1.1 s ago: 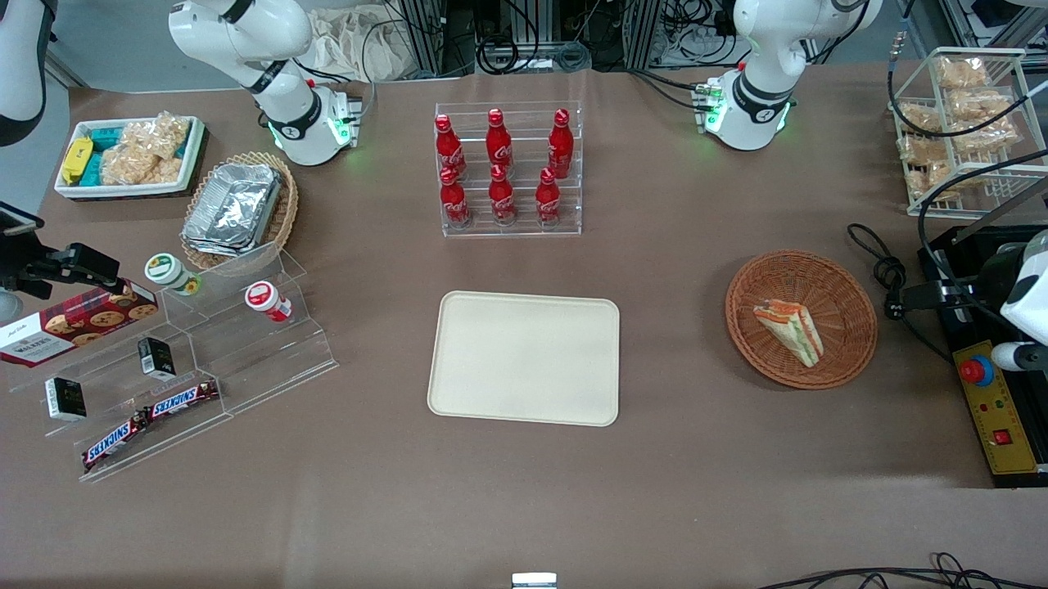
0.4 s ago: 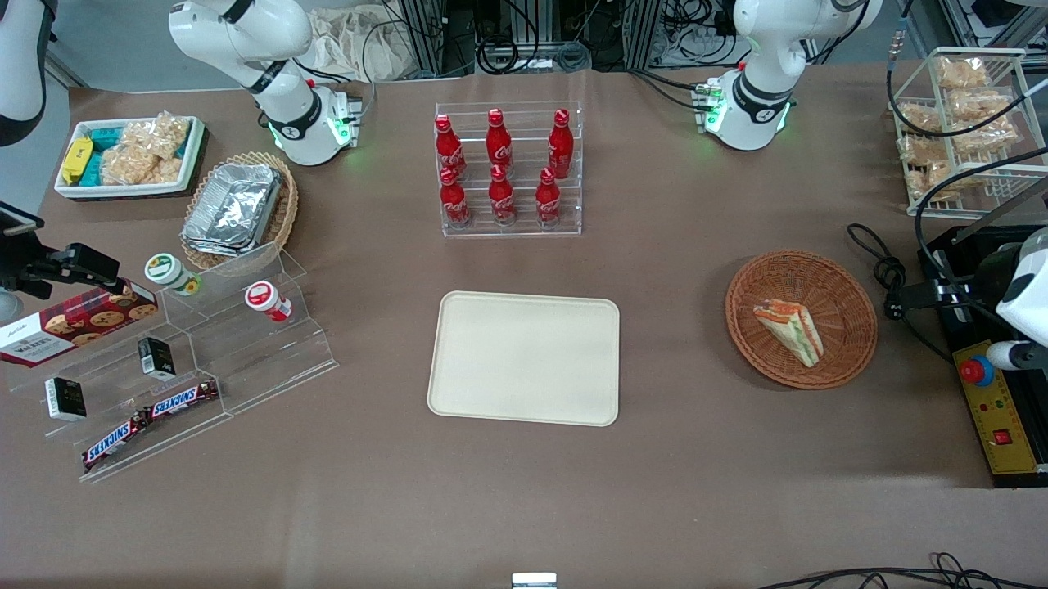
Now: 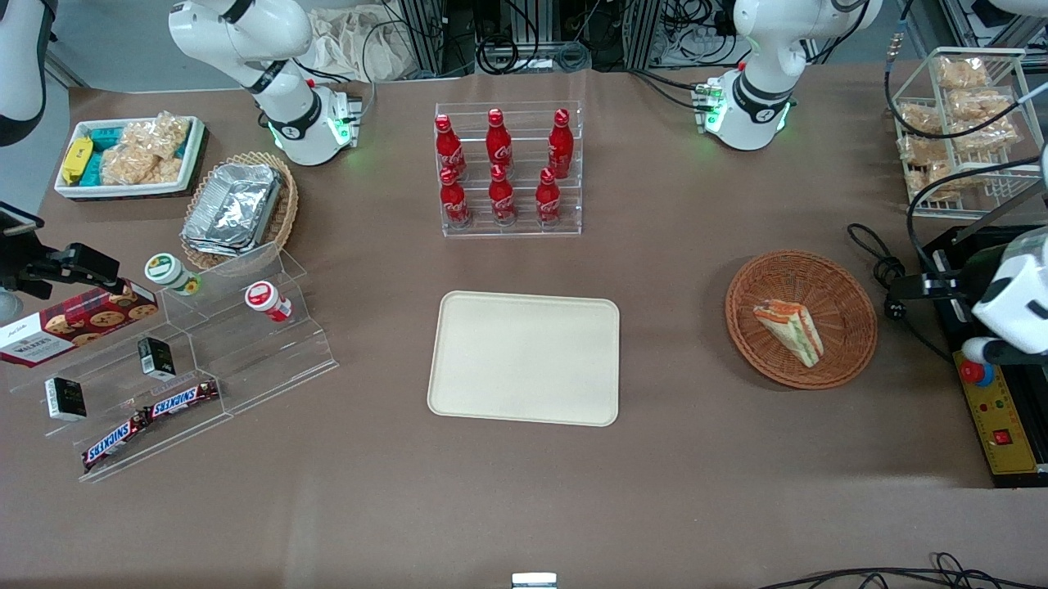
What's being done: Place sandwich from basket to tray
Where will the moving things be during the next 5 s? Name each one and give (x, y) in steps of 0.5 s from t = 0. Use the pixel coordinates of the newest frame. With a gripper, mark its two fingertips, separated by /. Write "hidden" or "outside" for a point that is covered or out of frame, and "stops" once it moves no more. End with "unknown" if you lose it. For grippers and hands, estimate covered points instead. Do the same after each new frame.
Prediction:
triangular sandwich: (791, 330) (791, 330) (791, 330) (791, 330) (791, 326) (797, 326) (775, 328) (752, 331) (732, 334) hidden hidden
gripper: (894, 297)/(959, 294) (838, 331)/(891, 323) (798, 339)/(841, 322) (791, 345)/(829, 323) (787, 337)/(819, 319) (798, 332)/(811, 324) (840, 309)/(850, 305) (828, 310)/(837, 308) (719, 337)/(728, 337) (651, 339)/(659, 340) (598, 347)/(606, 348)

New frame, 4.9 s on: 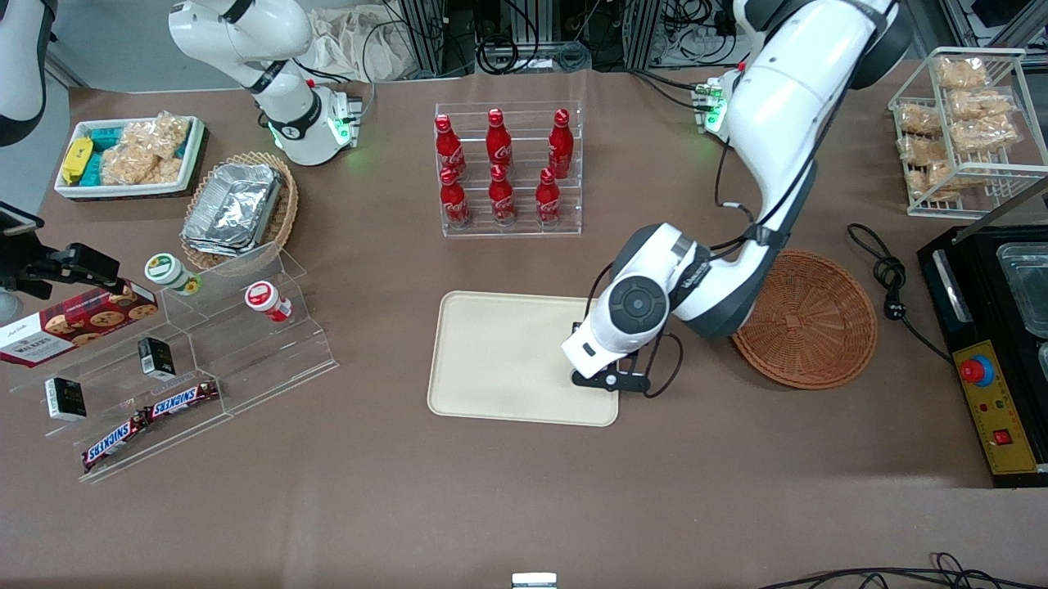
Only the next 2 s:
gripper: (601, 344)/(609, 345) (597, 357)/(606, 357) (583, 359)/(623, 360) (617, 359)/(668, 357) (734, 340)/(794, 339)

